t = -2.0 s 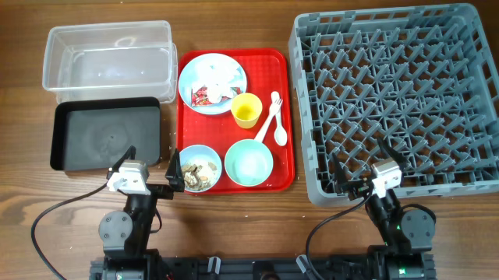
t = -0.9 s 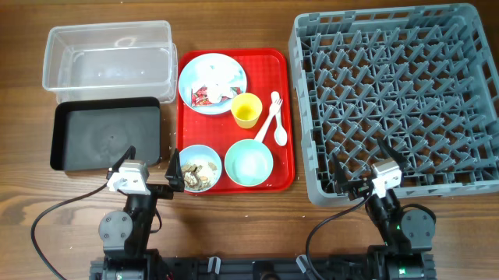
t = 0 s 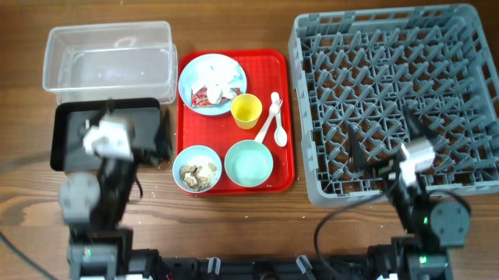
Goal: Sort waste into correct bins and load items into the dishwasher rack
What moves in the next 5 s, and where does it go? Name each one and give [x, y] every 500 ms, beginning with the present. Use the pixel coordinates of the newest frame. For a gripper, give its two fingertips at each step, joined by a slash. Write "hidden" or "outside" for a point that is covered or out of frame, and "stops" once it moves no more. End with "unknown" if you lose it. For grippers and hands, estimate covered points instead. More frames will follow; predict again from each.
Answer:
red wrapper: [214, 95] [214, 95] [214, 95] [173, 74] [122, 53] [118, 72] [116, 79] stops
crumpled white napkin: [216, 80] [216, 80] [216, 80] [181, 56] [124, 28] [115, 55] [111, 65] stops
light blue bowl: [197, 168] [197, 168] [197, 168] [197, 168] [197, 168] [197, 168] [197, 168] [197, 168] [197, 168] [193, 167] [144, 134]
mint green bowl: [249, 163] [249, 163] [249, 163] [249, 163] [249, 163] [249, 163] [249, 163] [243, 152] stops
rice and food scraps: [198, 174] [198, 174] [198, 174] [198, 174] [198, 174] [198, 174] [198, 174] [198, 174] [198, 174] [193, 173] [140, 140]
robot's left gripper: [115, 97]/[166, 107] [196, 36]/[231, 49] [206, 81]/[236, 91] [213, 80]/[213, 80] [98, 48]/[126, 40] [202, 93]/[230, 92] [205, 139]/[224, 133] [214, 159]/[224, 155] [204, 149]/[214, 143] [213, 157]/[213, 157] [187, 112]/[187, 112]
robot's right gripper: [351, 122]/[402, 103] [337, 74]/[376, 64] [339, 79]/[374, 72] [370, 74]/[411, 70] [366, 74]/[406, 71] [358, 76]/[400, 72] [357, 80]/[399, 76] [354, 82]/[396, 79] stops

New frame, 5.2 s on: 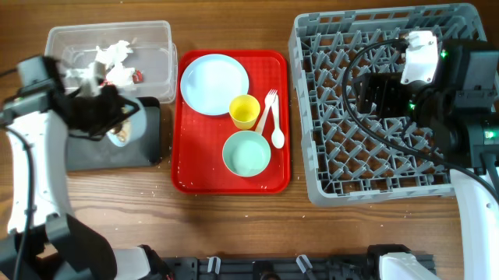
yellow cup: [245, 112] [245, 112] [245, 112] [245, 112] [245, 112] [245, 110] [243, 99] [239, 71] [249, 97] [269, 159] [265, 156]
light blue bowl: [125, 121] [109, 119] [127, 116] [171, 126] [197, 145] stops
mint green bowl: [246, 154] [246, 154] [246, 154] [249, 154] [254, 155] [258, 156] [258, 156] [258, 156] [260, 158] [264, 162] [264, 162]
rice and food scraps: [119, 127] [102, 143] [108, 142] stops
robot's left gripper: [139, 107]/[139, 107] [97, 105]/[97, 105] [98, 104]/[98, 104] [208, 127]/[208, 127] [218, 145]/[235, 143] [226, 101]/[238, 100] [231, 96]/[231, 96] [234, 70]/[234, 70] [239, 72]/[239, 69] [229, 81]/[239, 70] [238, 135]/[259, 138]
robot's right gripper: [353, 82]/[396, 79] [353, 82]/[396, 79] [352, 82]/[394, 79] [352, 81]/[394, 78] [352, 82]/[394, 79] [350, 82]/[392, 79] [333, 81]/[369, 76] [264, 69]/[271, 52] [246, 69]/[253, 55] [289, 66]/[308, 62] [344, 70]/[370, 71]

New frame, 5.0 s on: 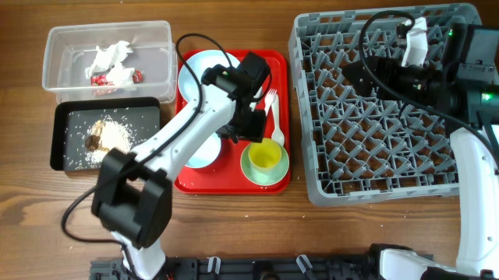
yellow cup: [265, 156] [266, 155] [253, 98] [252, 79] [251, 66] [315, 118] [348, 158] [340, 175] stops
light blue bowl: [197, 145] [197, 145] [197, 145] [197, 145] [197, 145] [197, 145] [197, 145] [197, 145] [198, 145] [214, 127] [274, 71]
robot's left gripper: [238, 135]/[259, 138] [254, 148]/[254, 148] [239, 102]/[239, 102] [244, 75]/[244, 75] [244, 70]/[244, 70] [235, 77]/[245, 67] [202, 88]/[229, 84] [200, 89]/[229, 84] [140, 89]/[168, 76] [104, 68]/[144, 52] [104, 68]/[144, 52]
robot's right gripper: [344, 70]/[370, 71] [344, 70]/[370, 72] [319, 67]/[343, 62] [261, 74]/[276, 64] [249, 79]/[257, 65] [303, 88]/[323, 88] [337, 167]/[364, 175] [319, 96]/[352, 103] [220, 115]/[244, 112] [223, 138]/[223, 138] [333, 51]/[333, 51]

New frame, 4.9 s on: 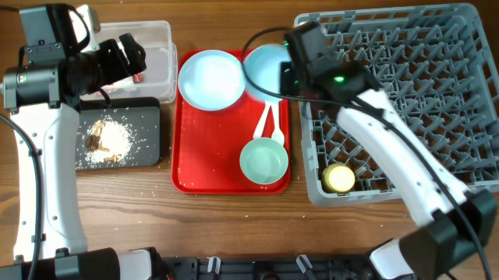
light blue bowl: [270, 72] [291, 67] [313, 63] [320, 62] [318, 65] stops
mint green bowl: [264, 161] [264, 161] [264, 161] [263, 161] [262, 162] hidden [349, 83] [344, 94] [335, 111] [327, 125] [327, 125]
robot's right gripper: [300, 70]/[301, 70] [355, 10]/[355, 10] [339, 30]/[340, 29] [279, 35]/[318, 16] [269, 160]/[292, 153] [304, 114]/[304, 114] [382, 81]/[382, 81] [365, 85]/[365, 85] [323, 98]/[347, 85] [223, 89]/[257, 82] [228, 98]/[239, 102]

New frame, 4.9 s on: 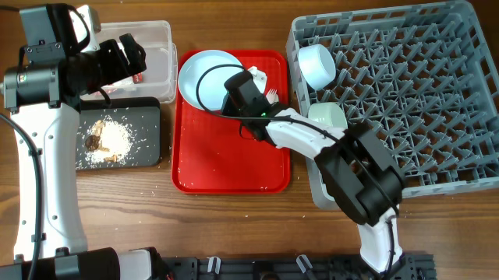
light blue plate: [212, 80] [213, 99] [352, 22] [370, 33] [363, 44] [362, 44] [362, 44] [362, 44] hidden [362, 44] [362, 44]
white plastic fork: [265, 114] [265, 114] [265, 114] [265, 114] [265, 114] [265, 114] [265, 113] [266, 106] [354, 95] [359, 109] [360, 112]
white plastic spoon: hidden [277, 122] [277, 122] [277, 122] [277, 122] [277, 122] [276, 121] [271, 113] [358, 100] [373, 124] hidden
robot's right gripper: [225, 98]/[238, 102] [247, 102]/[247, 102] [395, 18]/[395, 18] [394, 18]/[394, 18] [333, 32]/[370, 17] [258, 114]/[282, 113] [261, 118]/[278, 121] [263, 117]/[266, 117] [368, 86]/[372, 85] [351, 95]/[372, 90] [311, 106]/[324, 103]

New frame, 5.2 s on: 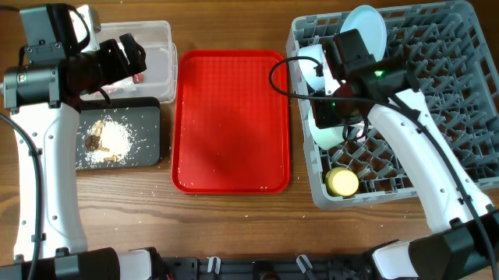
robot's left gripper: [104, 68]/[144, 53] [104, 68]/[144, 53] [104, 68]/[144, 53] [104, 68]/[144, 53] [104, 68]/[144, 53] [104, 68]/[144, 53] [104, 68]/[144, 52] [104, 68]/[144, 53] [103, 72]/[143, 56] [107, 108]/[152, 106] [127, 141]/[169, 143]
robot's right gripper: [319, 117]/[333, 115] [330, 153]/[332, 153] [323, 160]/[325, 160] [318, 156]/[320, 156] [315, 131]/[330, 128] [396, 122]/[464, 119] [360, 129]/[406, 125] [354, 142]/[393, 142] stops

